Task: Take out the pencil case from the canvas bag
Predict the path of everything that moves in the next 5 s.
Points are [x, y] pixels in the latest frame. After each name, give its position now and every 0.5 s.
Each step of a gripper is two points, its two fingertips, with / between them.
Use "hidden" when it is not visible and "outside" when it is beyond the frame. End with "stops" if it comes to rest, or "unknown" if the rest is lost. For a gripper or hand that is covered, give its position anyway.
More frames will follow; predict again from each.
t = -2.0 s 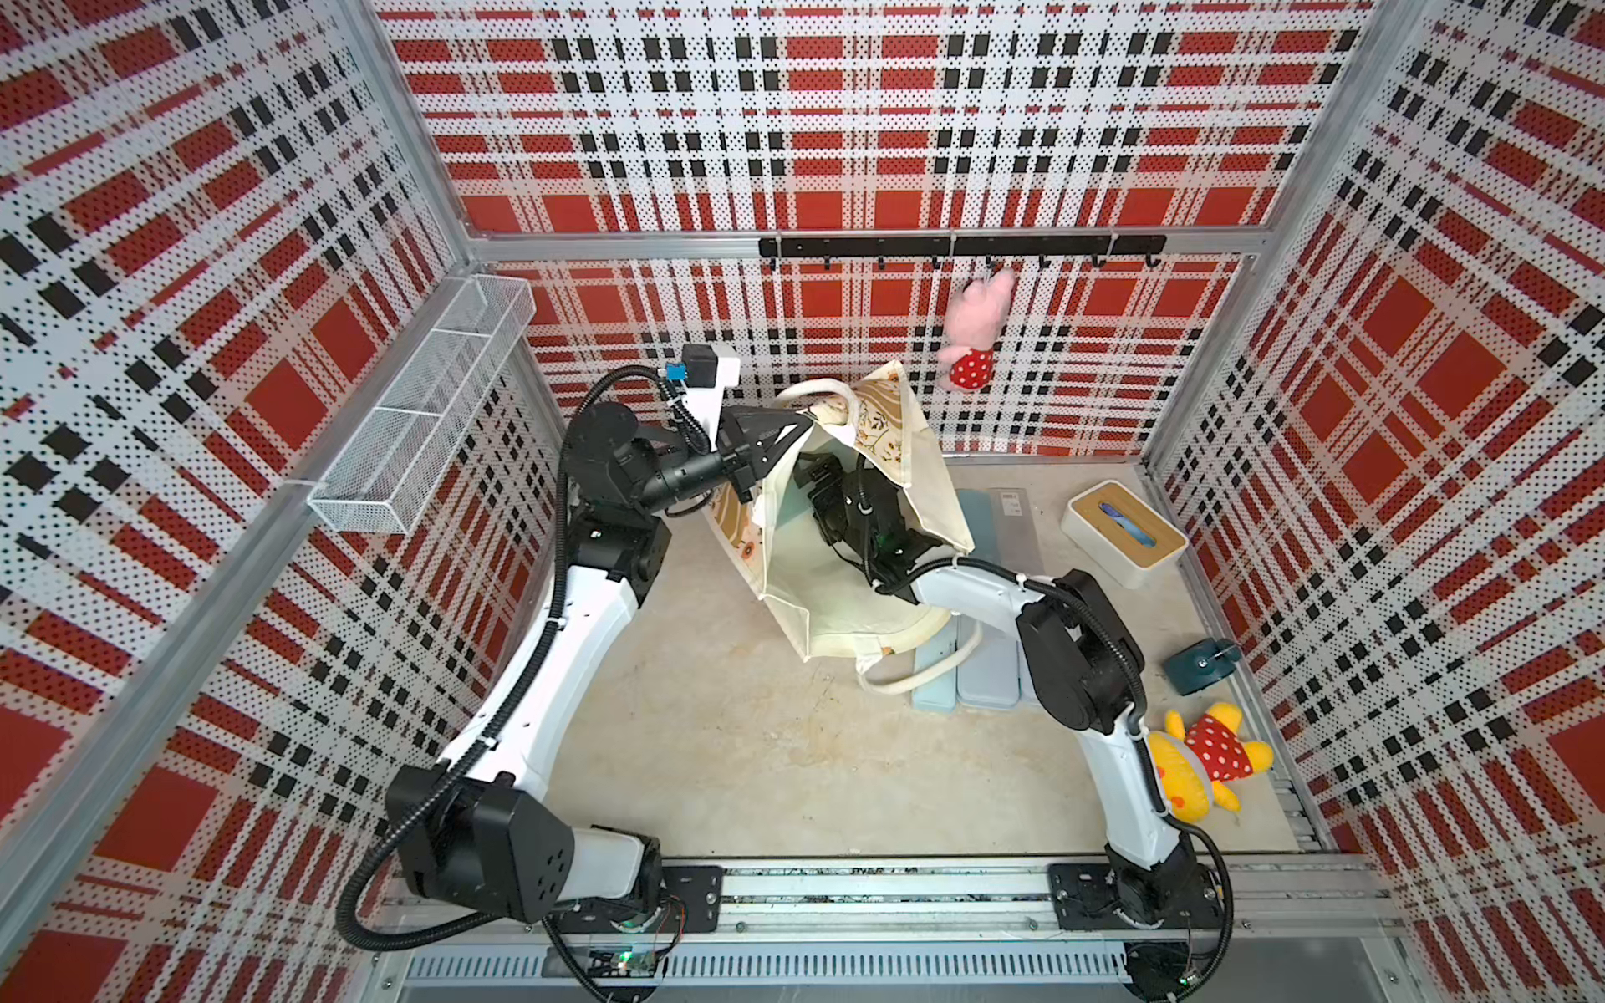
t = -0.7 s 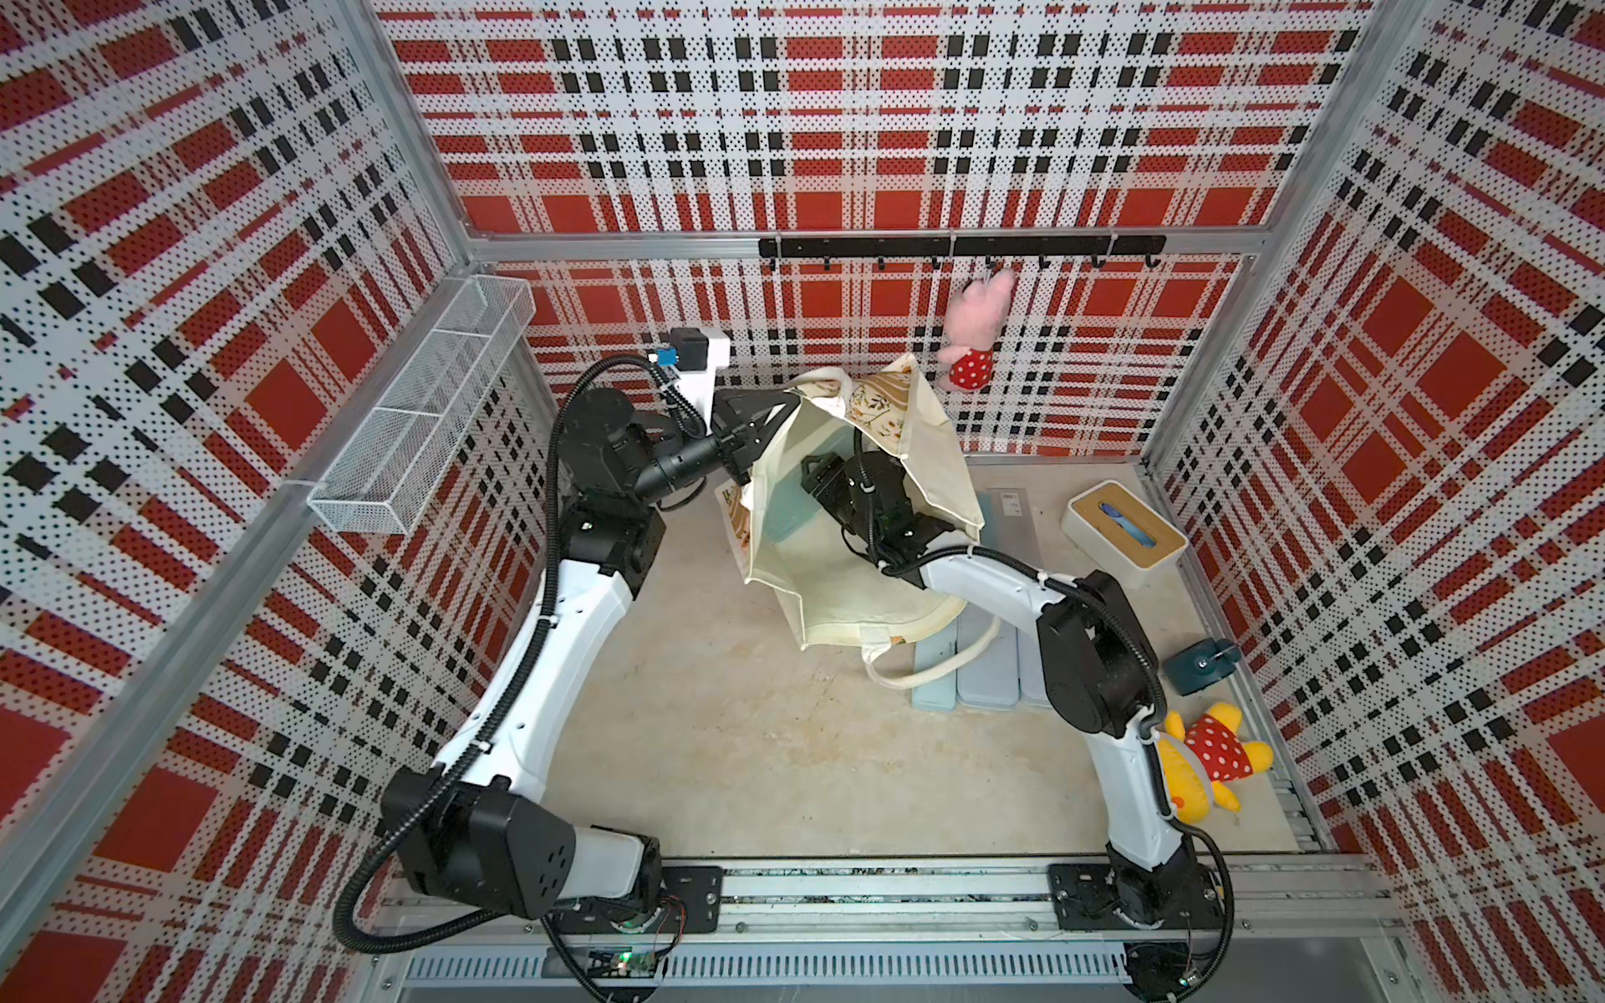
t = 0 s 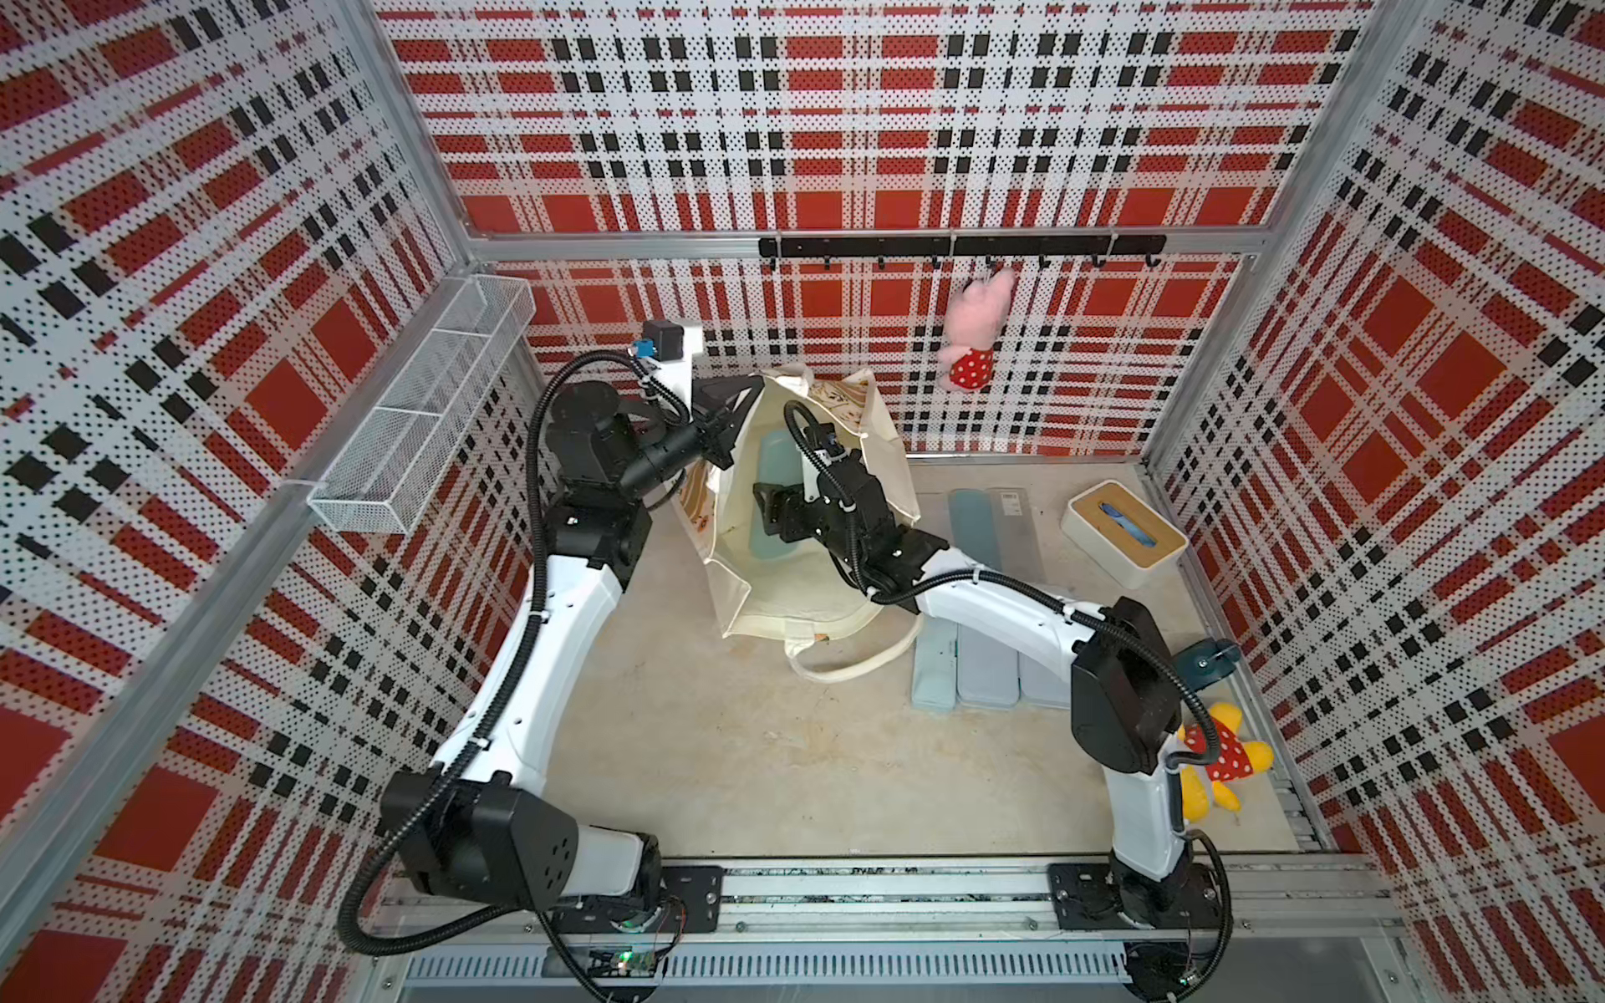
cream canvas bag: [798, 512] [762, 512] [712, 509] [700, 508] [688, 507] [682, 509] [680, 512] [678, 514] [664, 514] stops
teal pencil case: [777, 491] [770, 481] [825, 471] [842, 540] [858, 609] [874, 637] [884, 645] [875, 650] stops
robot's left gripper: [757, 379]/[758, 380] [723, 385]/[724, 386] [664, 392]/[666, 392] [611, 396]/[612, 396] [600, 394]/[601, 394] [600, 397]/[601, 397] [603, 400]/[605, 400] [604, 402]/[606, 401] [585, 403]/[587, 403] [556, 405]/[558, 404] [555, 410]/[557, 409]
robot's right gripper: [756, 489]/[801, 480] [748, 484]/[795, 462] [797, 480]/[848, 460] [835, 510]/[885, 505] [832, 592]/[878, 592] [852, 617]/[897, 621] [861, 622]/[907, 626] [863, 621]/[916, 626] [836, 598]/[884, 596] [810, 581]/[846, 573] [816, 587]/[850, 579]

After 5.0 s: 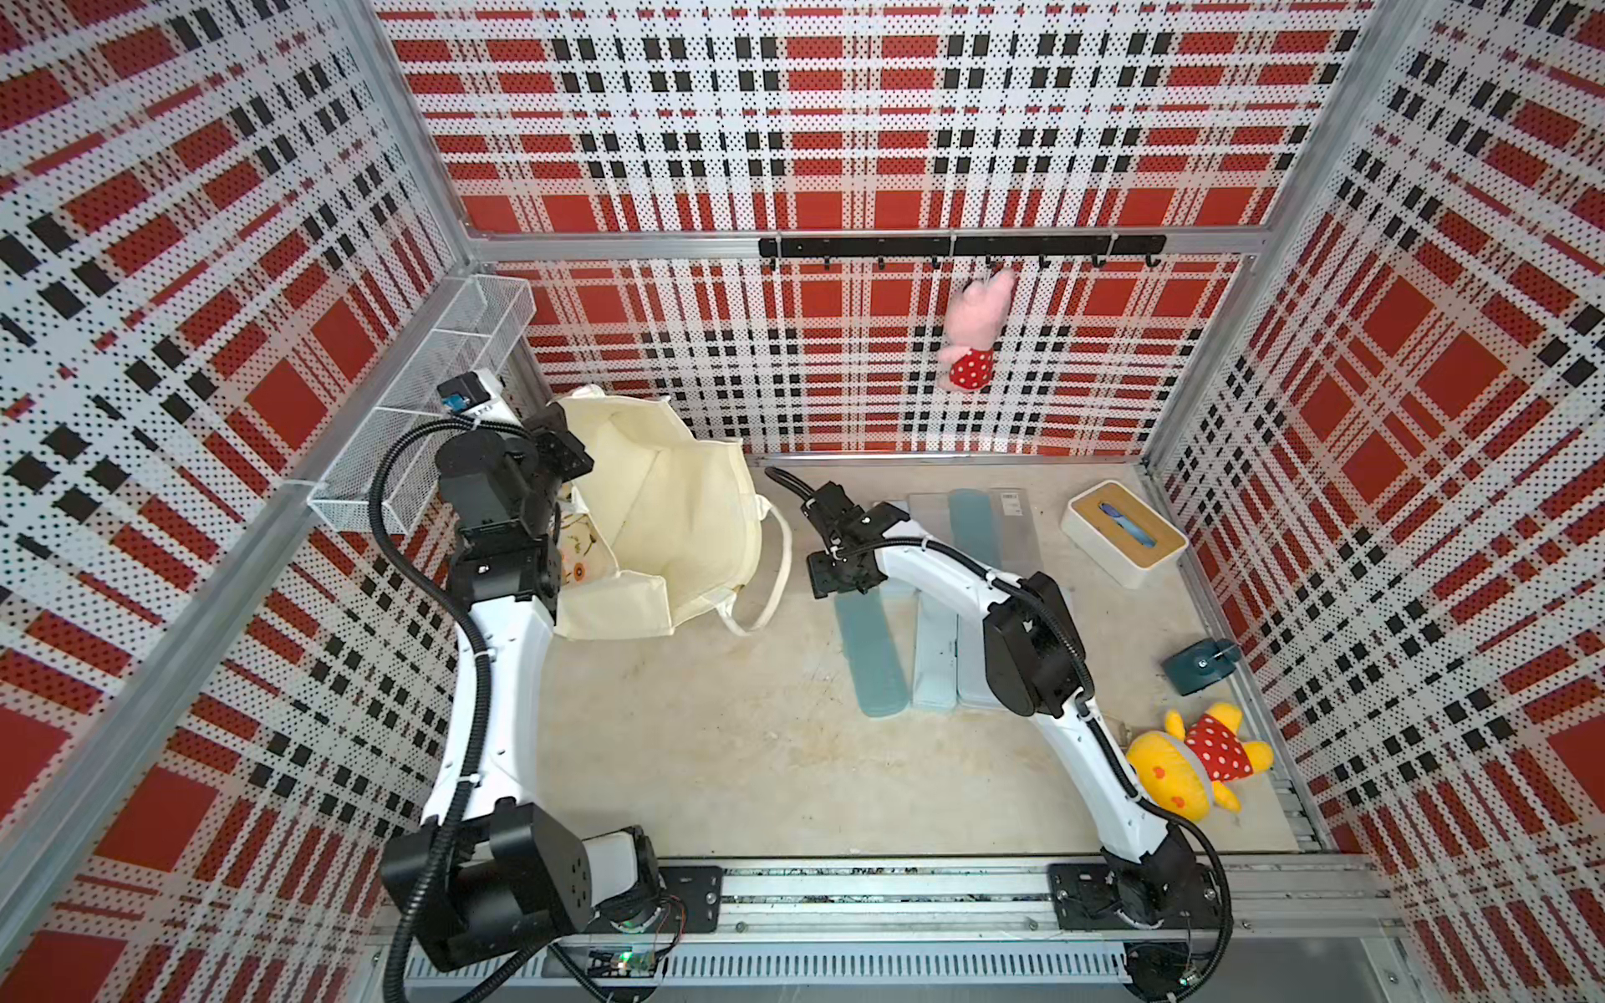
cream canvas bag: [652, 517] [647, 524] [649, 526] [651, 525] [651, 524] [647, 523] [644, 522] [640, 525] [641, 525] [681, 509] [754, 472]
robot's left gripper: [555, 410]/[557, 409] [560, 415]/[561, 414] [561, 417]/[563, 416] [563, 418]/[565, 417] [565, 417]/[566, 417] [553, 418]/[555, 417] [546, 419]/[547, 418] [547, 419]/[548, 418] [549, 419]/[551, 418] [600, 404]/[602, 404] [667, 366]/[669, 365]
robot's right gripper: [816, 587]/[850, 580] [819, 591]/[851, 585] [823, 596]/[855, 589] [834, 598]/[865, 591] [838, 610]/[876, 600] [829, 629]/[877, 613] [837, 644]/[877, 628] [853, 645]/[888, 632] [865, 639]/[899, 626] [854, 596]/[901, 591] [854, 541]/[894, 558]

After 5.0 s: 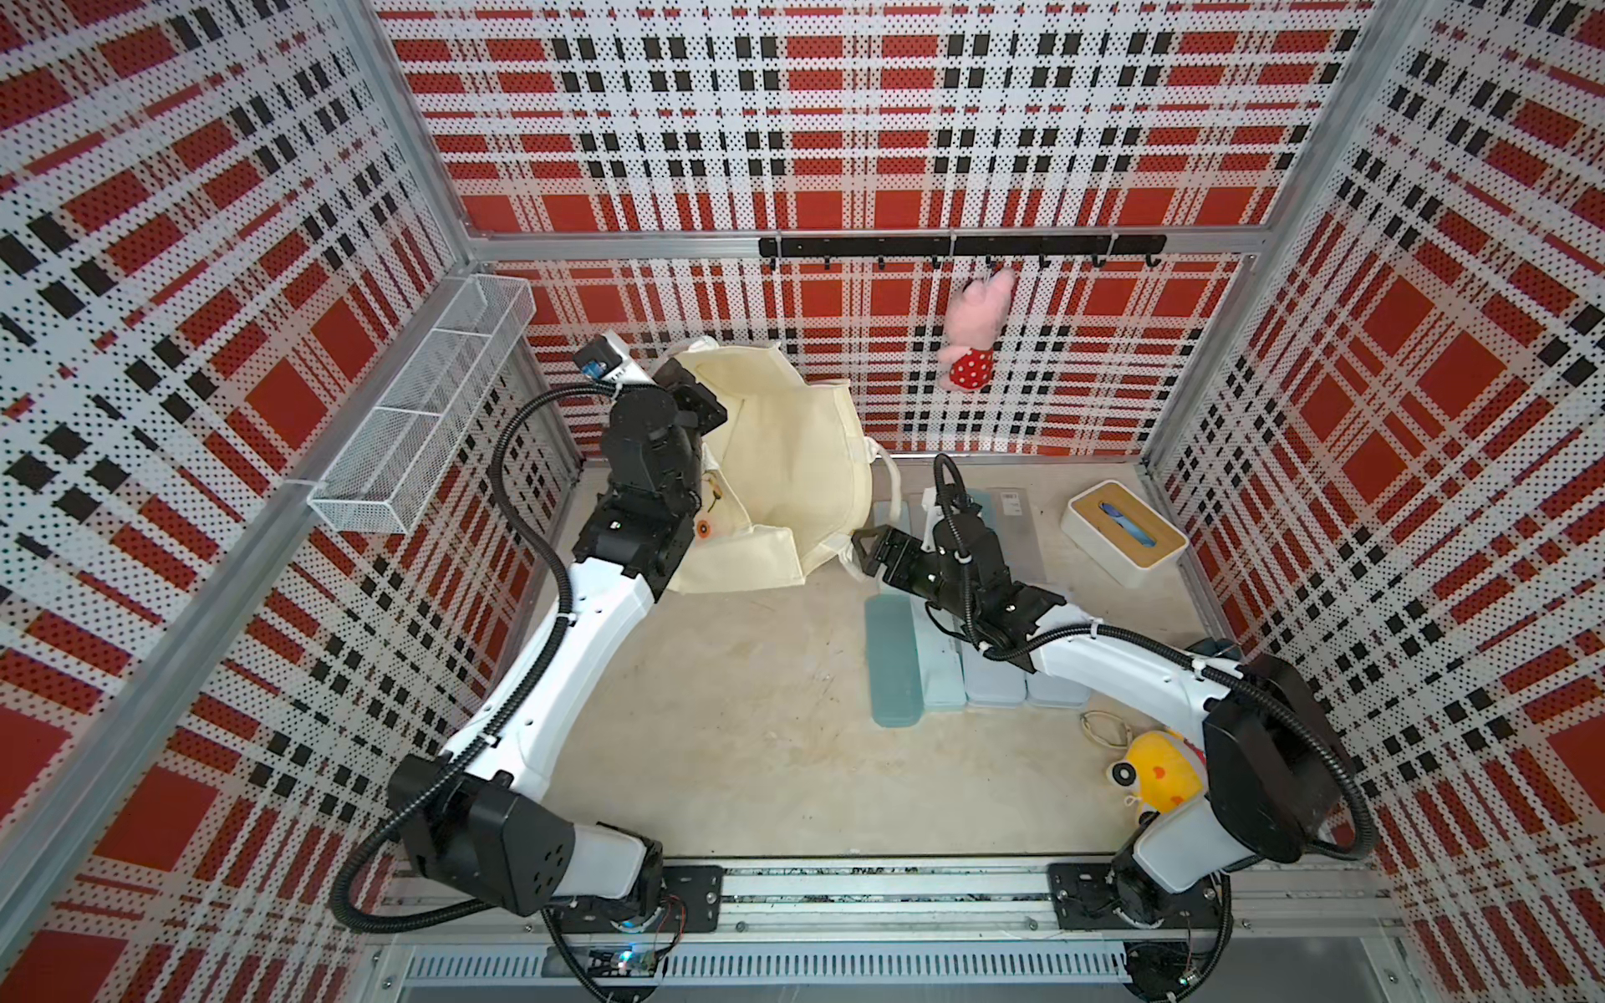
cream canvas bag: [760, 469] [747, 464] [745, 466] [740, 440] [751, 463] [760, 487] stops
robot's left gripper: [670, 365]/[671, 364] [671, 349]/[673, 348] [666, 348]/[667, 347] [613, 382]/[614, 380] [643, 413]/[646, 410] [625, 429]/[672, 390] [574, 488]/[636, 460] [583, 580]/[648, 562] [613, 596]/[676, 582] stops
robot's right gripper: [854, 538]/[894, 556] [832, 520]/[859, 538] [825, 520]/[828, 522] [829, 434]/[830, 435] [823, 426]/[827, 427] [813, 411]/[845, 425] [904, 470]/[956, 473] [1017, 539]/[1077, 548] [1037, 562]/[1102, 563] [1057, 579]/[1122, 582] [1051, 576]/[1114, 580]

